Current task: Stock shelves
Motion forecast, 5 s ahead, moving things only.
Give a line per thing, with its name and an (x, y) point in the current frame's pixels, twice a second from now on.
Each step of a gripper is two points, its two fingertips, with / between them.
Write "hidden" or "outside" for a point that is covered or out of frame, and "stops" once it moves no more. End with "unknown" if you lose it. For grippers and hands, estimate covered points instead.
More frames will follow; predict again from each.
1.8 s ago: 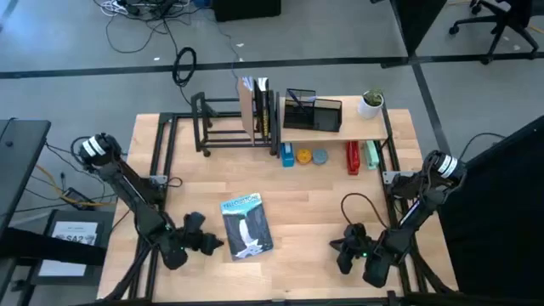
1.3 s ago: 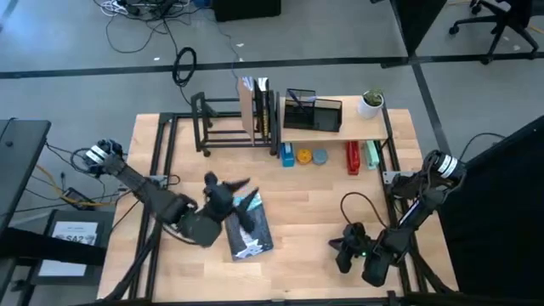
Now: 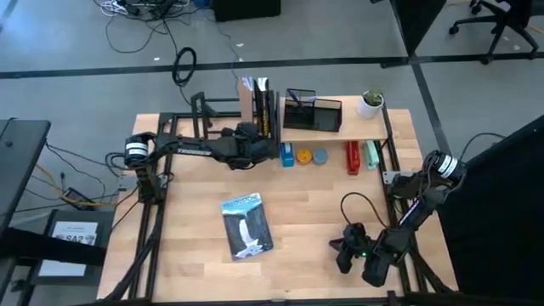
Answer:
blue and gray book: (246, 226) (246, 226) (246, 226) (246, 226) (246, 226) (246, 226) (246, 226) (246, 226) (246, 226) (245, 227) (238, 233)
Acadia book: (247, 109) (254, 96) (262, 140) (261, 191) (252, 213) (247, 228) (248, 230) (248, 230) (250, 230) (253, 229) (256, 233)
left gripper: (249, 130)/(254, 131) (247, 118)/(252, 120) (249, 159)/(253, 162) (248, 210)/(250, 213) (243, 233)/(244, 236) (240, 248)/(240, 251) (242, 249)/(242, 252) (243, 250)/(243, 252) (245, 251)/(243, 253) (246, 252)/(242, 255) (230, 256)/(229, 259)

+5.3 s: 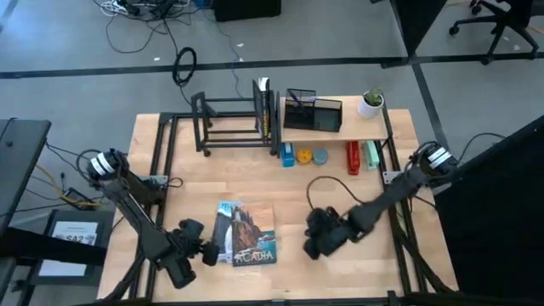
blue and gray book: (235, 234) (236, 234) (249, 230) (250, 230) (252, 230) hidden hidden hidden hidden hidden hidden
left gripper: (218, 249)/(217, 252) (220, 252)/(219, 253) (230, 246)/(229, 247) (229, 244)/(228, 245) (233, 235)/(232, 237) (237, 229)/(236, 231) (251, 201)/(255, 205) (257, 148)/(272, 156) (257, 129)/(270, 131) (260, 125)/(267, 126) (257, 121)/(263, 121)
right gripper: (305, 234)/(305, 232) (290, 232)/(290, 230) (280, 231)/(280, 229) (282, 224)/(282, 222) (276, 218)/(276, 217) (280, 219)/(280, 217) (297, 230)/(297, 228) (305, 248)/(305, 247) (303, 253)/(303, 251) stops

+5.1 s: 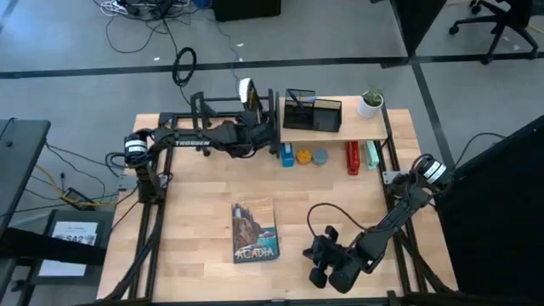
black Outsiders book: (252, 107) (261, 101) (272, 121) (269, 186) (266, 252) (255, 242) (255, 237) stops
left gripper: (257, 120)/(263, 120) (258, 112)/(264, 114) (262, 129)/(267, 132) (252, 198)/(257, 201) (249, 264)/(250, 268) (242, 250)/(241, 253) (242, 241)/(241, 244) (241, 231)/(240, 235) (241, 229)/(239, 233) (242, 232)/(235, 235) (240, 236)/(235, 239)
right gripper: (303, 253)/(303, 252) (303, 253)/(303, 252) (303, 253)/(303, 252) (303, 253)/(303, 252) (300, 253)/(300, 252) (298, 253)/(298, 252) (298, 253)/(298, 251) (298, 252)/(298, 251) (298, 252)/(298, 251) (298, 252)/(298, 251) (292, 243)/(292, 241)

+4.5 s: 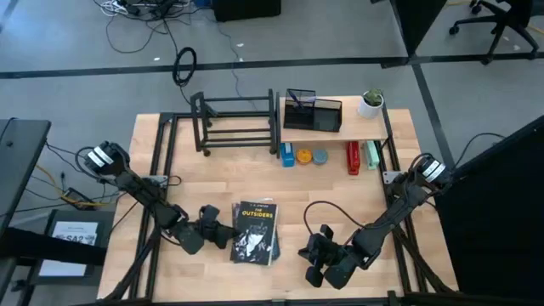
left gripper: (242, 232)/(235, 235) (240, 236)/(235, 239) (237, 240)/(235, 242) (233, 243)/(232, 245) (235, 238)/(234, 239) (241, 233)/(240, 235) (242, 232)/(241, 234) (241, 229)/(241, 231) (246, 229)/(246, 231) (252, 229)/(252, 230) (254, 229)/(254, 231)
right gripper: (298, 252)/(298, 251) (292, 243)/(292, 241) (287, 233)/(287, 231) (284, 227)/(284, 225) (282, 225)/(282, 224) (281, 226)/(281, 224) (282, 232)/(282, 230) (284, 230)/(284, 229) (305, 221)/(305, 219) (333, 133)/(335, 128) (336, 101)/(337, 98)

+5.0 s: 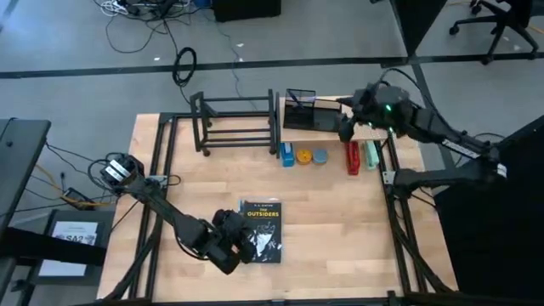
light blue pen: (301, 99) (302, 99) (304, 97) (311, 91) (319, 84) hidden hidden (364, 225) stops
left gripper: (254, 229)/(254, 231) (256, 228)/(256, 230) (257, 227)/(257, 229) (257, 227)/(257, 229) (257, 227)/(257, 229) (261, 227)/(261, 229) (266, 228)/(266, 229) (272, 231)/(272, 233) (280, 229)/(280, 231) (284, 222)/(284, 224) (285, 216)/(285, 217)
right gripper: (336, 101)/(337, 98) (323, 99)/(324, 97) (315, 97)/(315, 95) (320, 91)/(320, 89) (326, 85)/(326, 82) (343, 153)/(343, 150) (356, 209)/(356, 206) (358, 219)/(358, 214) (329, 160)/(329, 153) (306, 114)/(305, 107) (300, 108)/(299, 102)

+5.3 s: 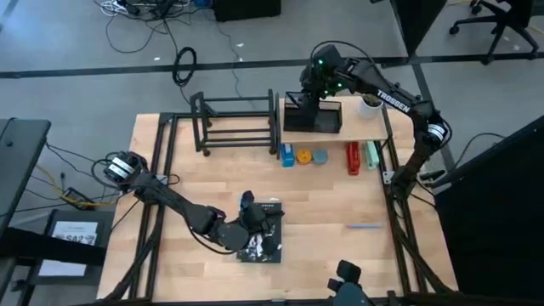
black mesh desk organizer: (312, 115) (313, 114) (314, 114) (314, 113) (314, 115) (315, 112) (316, 110) (318, 115) (321, 121) stops
right gripper: (297, 104)/(295, 99) (296, 101)/(295, 97) (295, 99)/(294, 96) (294, 97)/(293, 95) (291, 98)/(290, 96) (295, 91)/(294, 89) (299, 86)/(298, 83) (300, 94)/(299, 91) (301, 102)/(300, 100) (302, 107)/(300, 104) (303, 108)/(299, 104)

